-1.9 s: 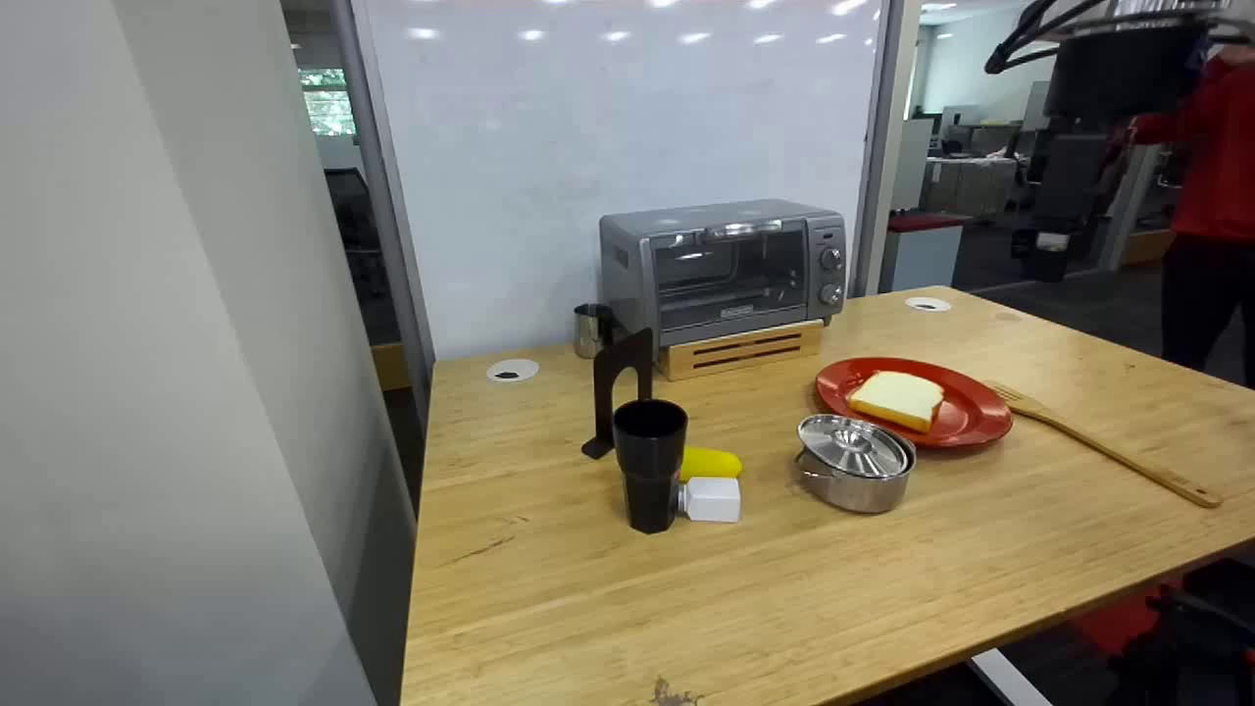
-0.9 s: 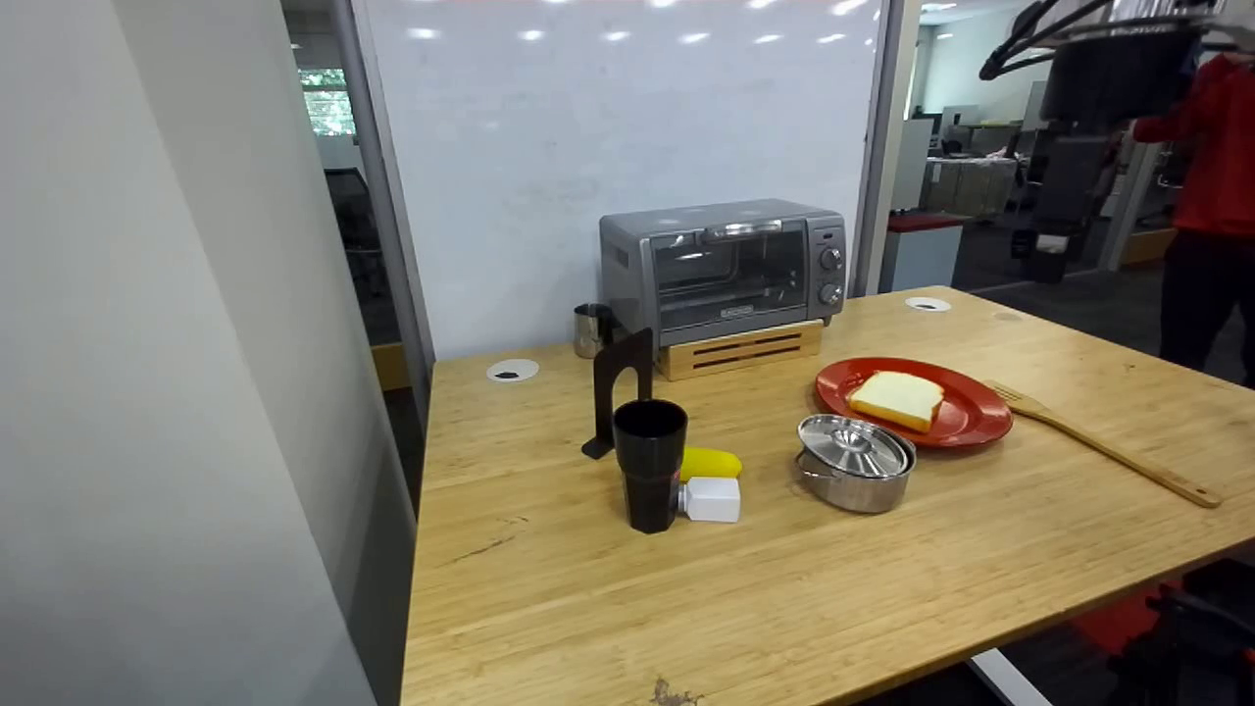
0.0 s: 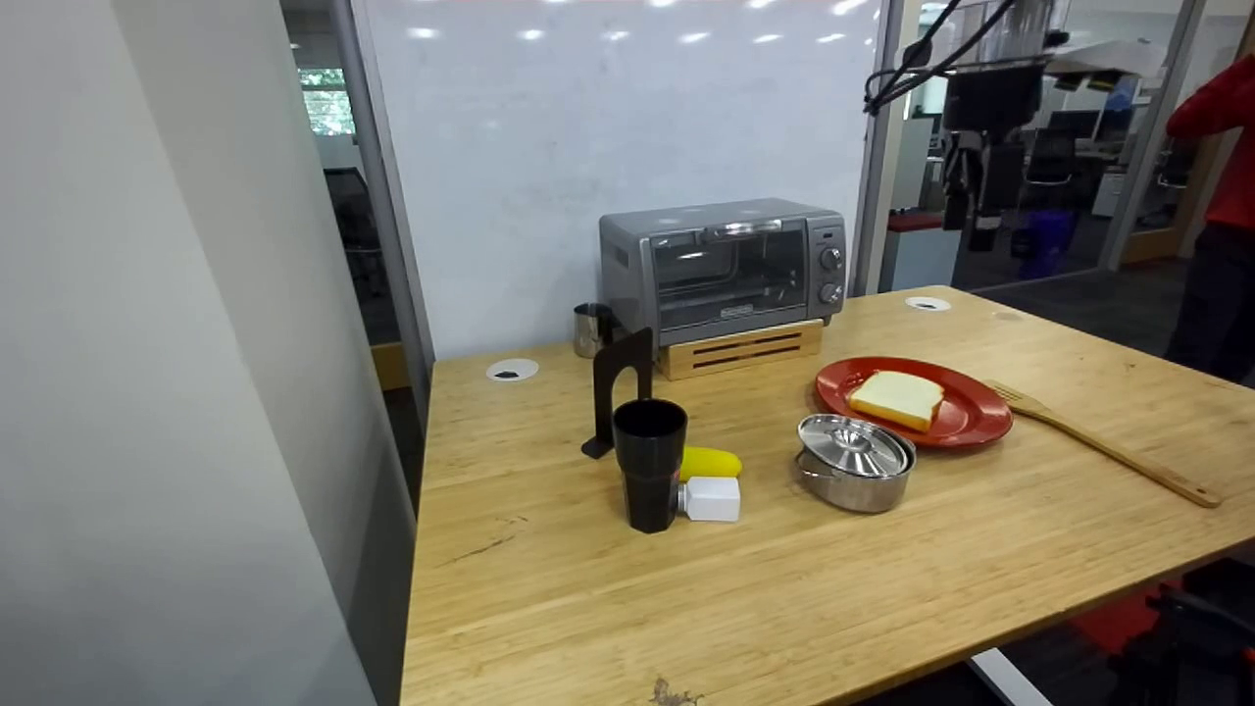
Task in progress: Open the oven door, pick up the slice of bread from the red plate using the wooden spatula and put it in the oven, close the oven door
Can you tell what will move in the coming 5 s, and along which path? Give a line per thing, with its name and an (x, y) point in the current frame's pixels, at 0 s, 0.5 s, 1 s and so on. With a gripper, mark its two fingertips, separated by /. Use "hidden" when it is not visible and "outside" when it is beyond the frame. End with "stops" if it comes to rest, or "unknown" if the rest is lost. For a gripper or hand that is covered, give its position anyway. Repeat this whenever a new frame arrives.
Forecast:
gripper: (950, 229)/(976, 250) (847, 196)/(871, 220) (820, 176)/(842, 202) (806, 170)/(833, 197) (796, 181)/(826, 209) (771, 194)/(801, 221) (748, 205)/(778, 232) (741, 215)/(771, 241) (748, 221)/(776, 246) (756, 242)/(786, 265) (746, 256)/(783, 276)

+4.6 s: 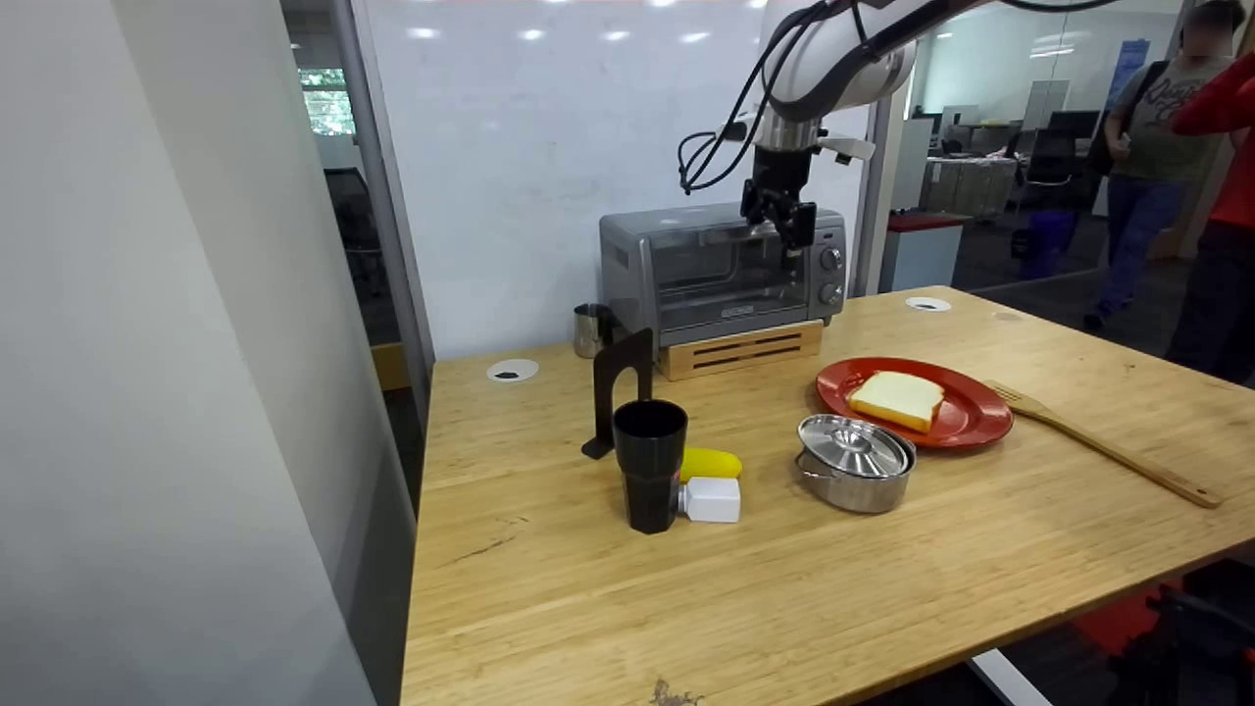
glass oven door: (735, 282) (739, 286) (743, 290) (746, 293) (751, 302) (758, 318) (766, 346) (771, 365) stops
gripper: (755, 248)/(787, 269) (745, 255)/(782, 275) (756, 267)/(796, 286) (767, 273)/(809, 292) (775, 268)/(822, 287) (783, 276)/(834, 296) (786, 275)/(834, 297) (803, 225)/(835, 253) (862, 204)/(895, 236) (865, 205)/(898, 237) (935, 246)/(962, 282)

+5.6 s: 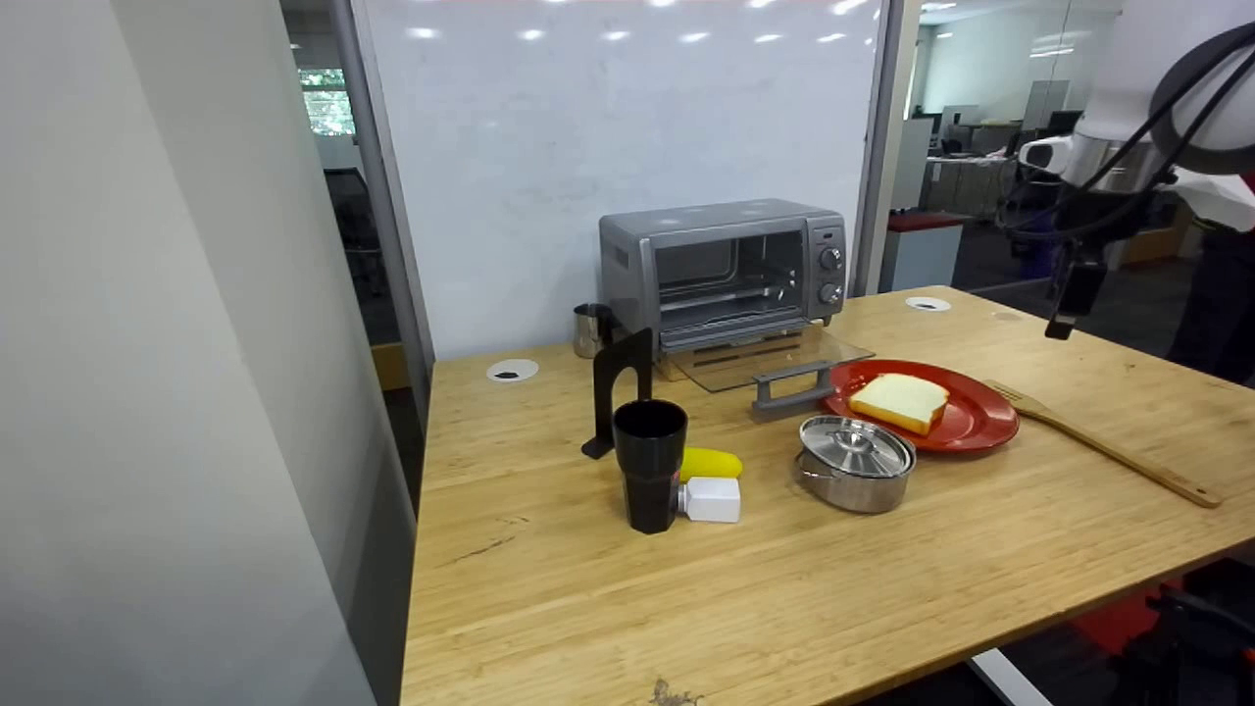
wooden spatula: (1096, 443) (1096, 443) (1096, 443) (1096, 443) (1096, 443) (1096, 443) (1096, 443) (1096, 443) (1095, 443) (1089, 440) (1127, 429)
gripper: (1053, 298)/(1055, 334) (1071, 308)/(1069, 342) (1076, 323)/(1062, 352) (1097, 359)/(1072, 381) (1122, 387)/(1095, 409) (1139, 404)/(1107, 425) (1145, 432)/(1107, 451) (1143, 444)/(1109, 461) (1123, 452)/(1109, 460) (1117, 451)/(1107, 457) (1163, 431)/(1158, 438)

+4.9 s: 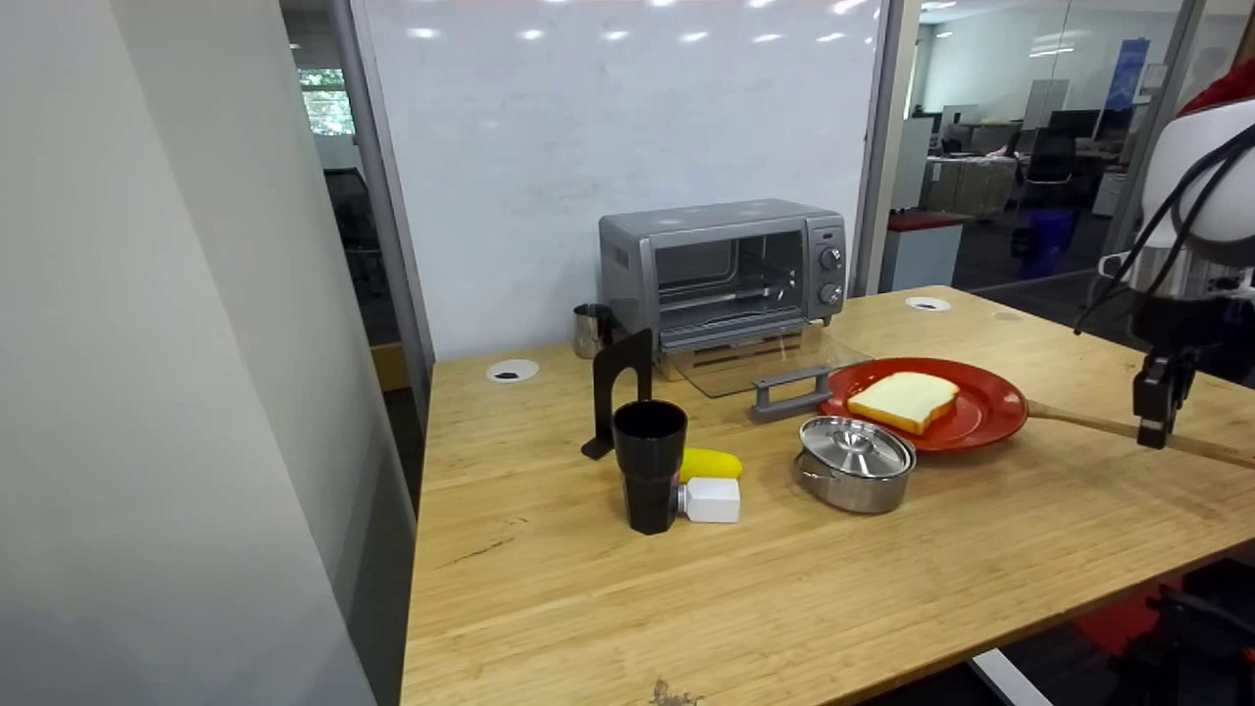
wooden spatula: (1118, 429) (1186, 428) hidden (1243, 384) (1201, 386) (1138, 388) (1109, 397) (1092, 406) (1085, 411) (1086, 415) (1085, 423)
gripper: (1154, 434)/(1148, 442) outside outside outside outside (1229, 375)/(1236, 382) (1180, 392)/(1184, 397) (1155, 403)/(1156, 407) (1159, 405)/(1160, 409) (1164, 407)/(1164, 411) (1165, 423)/(1161, 425)

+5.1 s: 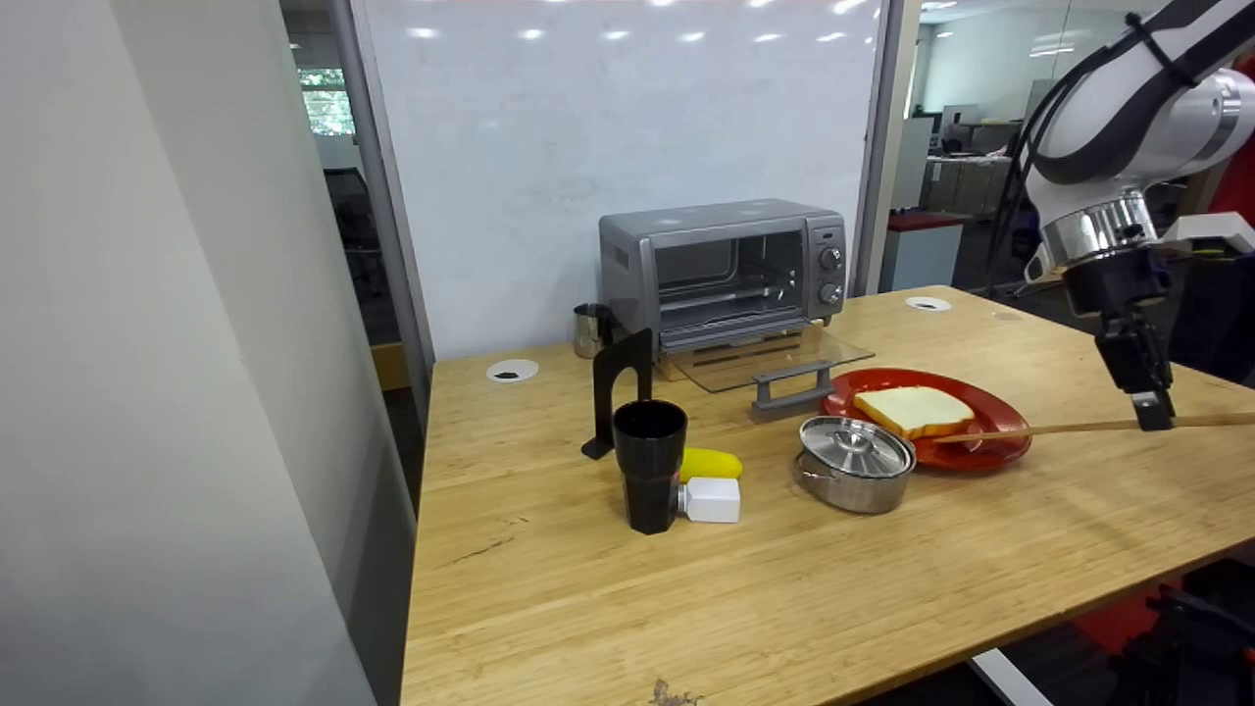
slice of bread: (914, 412) (910, 406) (910, 400) (910, 404) (909, 401) (906, 396) (906, 398) (914, 394) (924, 390) (933, 369) (926, 322)
wooden spatula: (1084, 426) (1070, 415) (1055, 410) (1052, 415) (1043, 412) (1028, 407) (1024, 417) (1036, 418) (1051, 418) (1062, 403) (1049, 360)
gripper: (1162, 426)/(1158, 428) (1134, 416)/(1127, 418) (1108, 414)/(1101, 417) (1099, 422)/(1097, 429) (1085, 409)/(1086, 419) (1067, 410)/(1067, 421) (1058, 420)/(1058, 430) (1068, 420)/(1070, 430) (1084, 421)/(1087, 431) (1105, 415)/(1109, 425) (1096, 377)/(1097, 385)

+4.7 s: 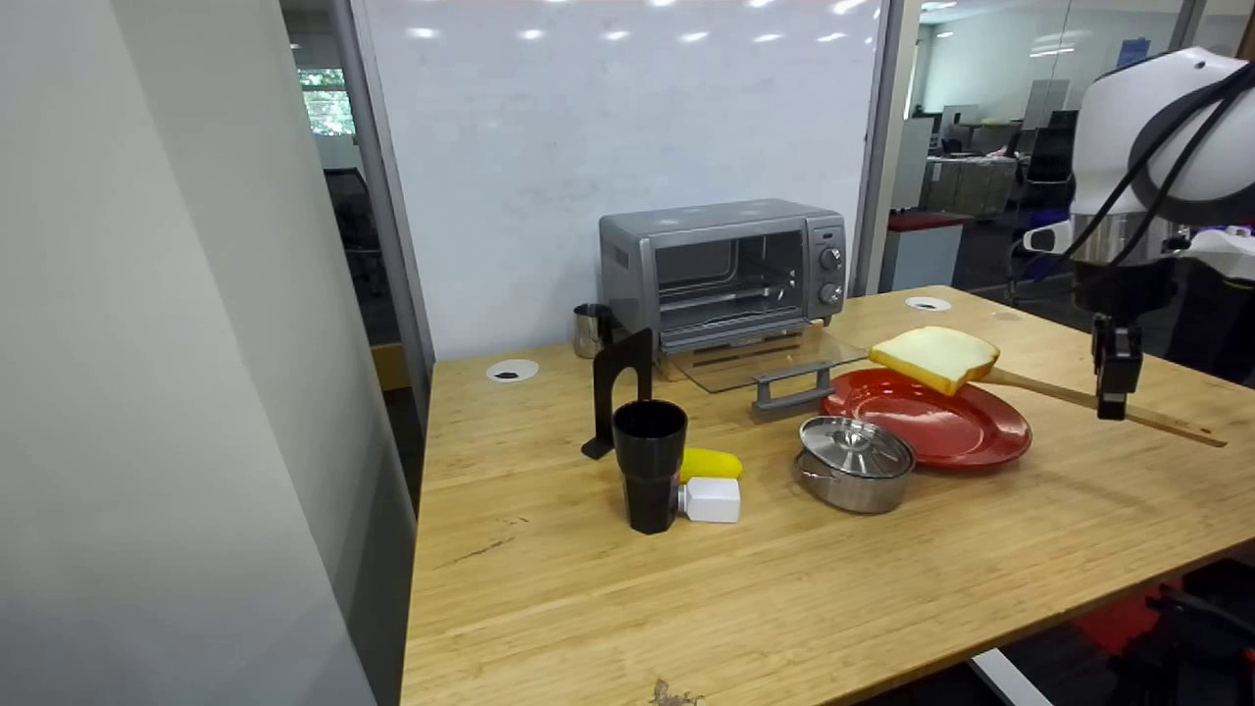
slice of bread: (935, 359) (921, 304) (887, 271) (859, 264) (831, 261) (814, 251) (811, 252) (807, 255) (788, 258) (770, 260) (755, 259)
wooden spatula: (1065, 394) (1041, 343) (1001, 305) (966, 292) (931, 282) (912, 269) (907, 269) (902, 273) (879, 273) (855, 272) (833, 271)
gripper: (1105, 404)/(1108, 414) (1083, 356)/(1083, 364) (1042, 315)/(1041, 321) (999, 298)/(997, 303) (971, 291)/(969, 295) (951, 277)/(948, 281) (948, 277)/(945, 281) (941, 280)/(938, 284) (904, 276)/(900, 281) (891, 279)/(888, 283) (866, 277)/(862, 281)

